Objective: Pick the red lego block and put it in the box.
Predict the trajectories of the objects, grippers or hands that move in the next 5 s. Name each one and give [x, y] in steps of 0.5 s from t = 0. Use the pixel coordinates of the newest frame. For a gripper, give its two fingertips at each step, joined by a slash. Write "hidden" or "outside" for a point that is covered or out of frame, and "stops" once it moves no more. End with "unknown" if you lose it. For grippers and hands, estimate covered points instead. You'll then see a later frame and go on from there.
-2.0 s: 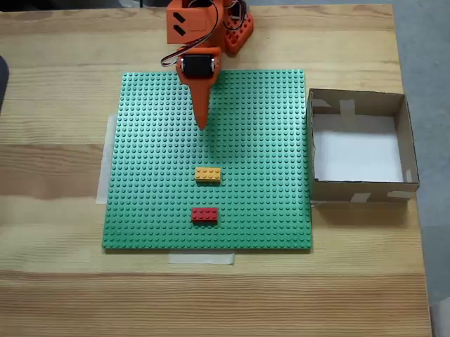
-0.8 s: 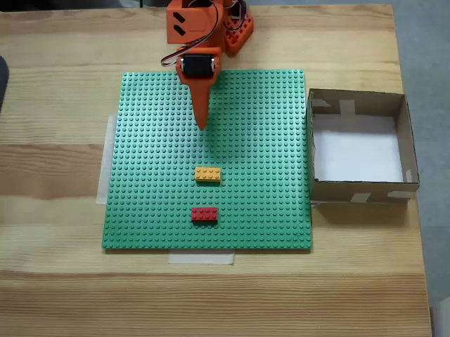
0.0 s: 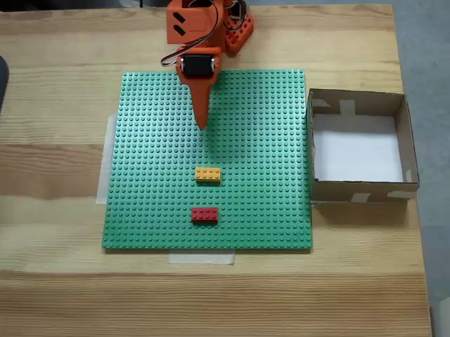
gripper: [202, 132]/[202, 132] [202, 132]/[202, 132] [202, 132]/[202, 132] [202, 132]/[202, 132] [202, 126]/[202, 126] [203, 120]/[201, 126] [200, 124]/[197, 137] [192, 137]/[189, 150] [176, 155]/[172, 168] [179, 162]/[174, 186] [173, 175]/[166, 195]

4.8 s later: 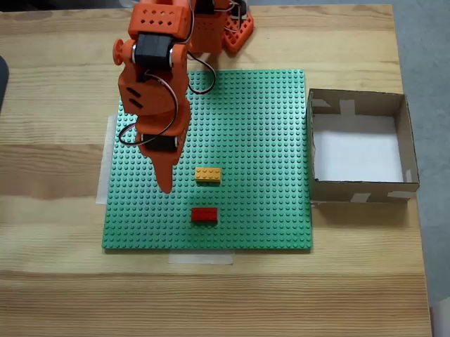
red lego block: [205, 215] [205, 215] [205, 215] [205, 215] [205, 215] [205, 215] [205, 211] [205, 206] [193, 193] [217, 151] [290, 116]
gripper: [175, 171]/[168, 192] [172, 181]/[167, 199] [179, 196]/[175, 217] [197, 202]/[193, 237] [203, 206]/[201, 237] [202, 208]/[200, 231] [204, 207]/[204, 222] [204, 206]/[204, 215] [193, 195]/[192, 203] [217, 153]/[217, 160] [303, 100]/[310, 104]

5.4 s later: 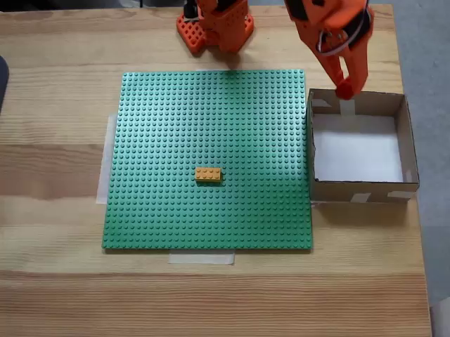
red lego block: [347, 88] [354, 118] [351, 135] [351, 144] [357, 146] [364, 148] [366, 154] stops
gripper: [348, 90]/[356, 92] [355, 121]/[363, 125] [352, 137]/[360, 141] [348, 150]/[356, 154] [363, 151]/[371, 155] [365, 151]/[374, 155] [366, 154]/[385, 162] [378, 137]/[393, 141] [350, 111]/[354, 112] [275, 106]/[275, 106] [223, 115]/[223, 115]

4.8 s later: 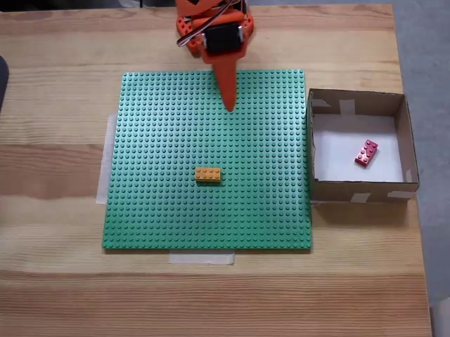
gripper: [233, 111]/[233, 111] [209, 121]/[209, 121] [206, 119]/[206, 119] [205, 122]/[205, 122] stops

